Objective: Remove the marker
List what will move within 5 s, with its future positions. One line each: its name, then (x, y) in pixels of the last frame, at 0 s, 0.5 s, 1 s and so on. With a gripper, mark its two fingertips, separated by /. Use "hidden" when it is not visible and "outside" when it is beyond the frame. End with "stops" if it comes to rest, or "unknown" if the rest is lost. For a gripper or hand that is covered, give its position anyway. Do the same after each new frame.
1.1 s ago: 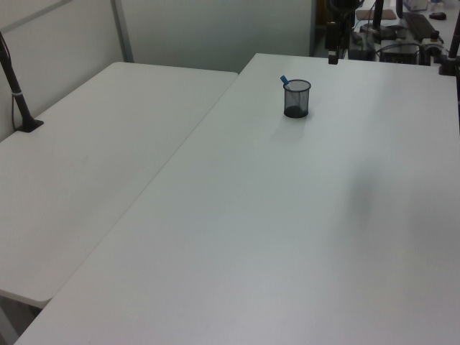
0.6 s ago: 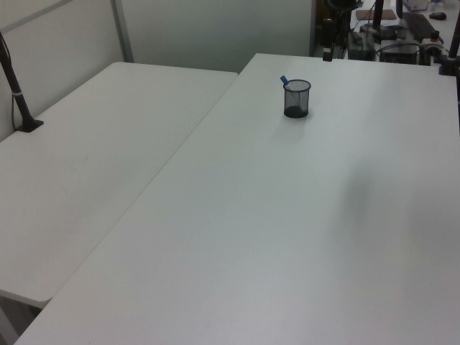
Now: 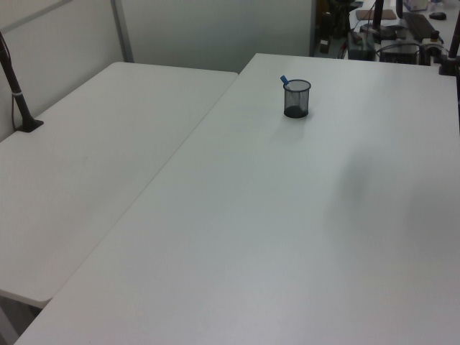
white marker with blue cap: (293, 95) (293, 95) (293, 95) (293, 95) (293, 95) (293, 95) (291, 76) (292, 71) (295, 107) (292, 137) (292, 136)
gripper: (336, 39)/(325, 52) (319, 46)/(305, 58) (302, 59)/(289, 71) (293, 67)/(281, 78) (286, 78)/(279, 83) (283, 79)/(280, 81) (280, 59)/(277, 61) (278, 52)/(275, 55) (277, 94)/(275, 97) (273, 128)/(271, 132) (269, 114)/(261, 128)

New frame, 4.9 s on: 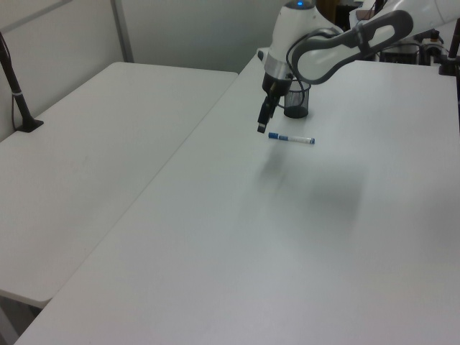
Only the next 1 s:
white marker with blue cap: (291, 138) (297, 126) (301, 119)
gripper: (269, 119)/(262, 133) (294, 92)/(286, 107) (337, 54)/(330, 69)

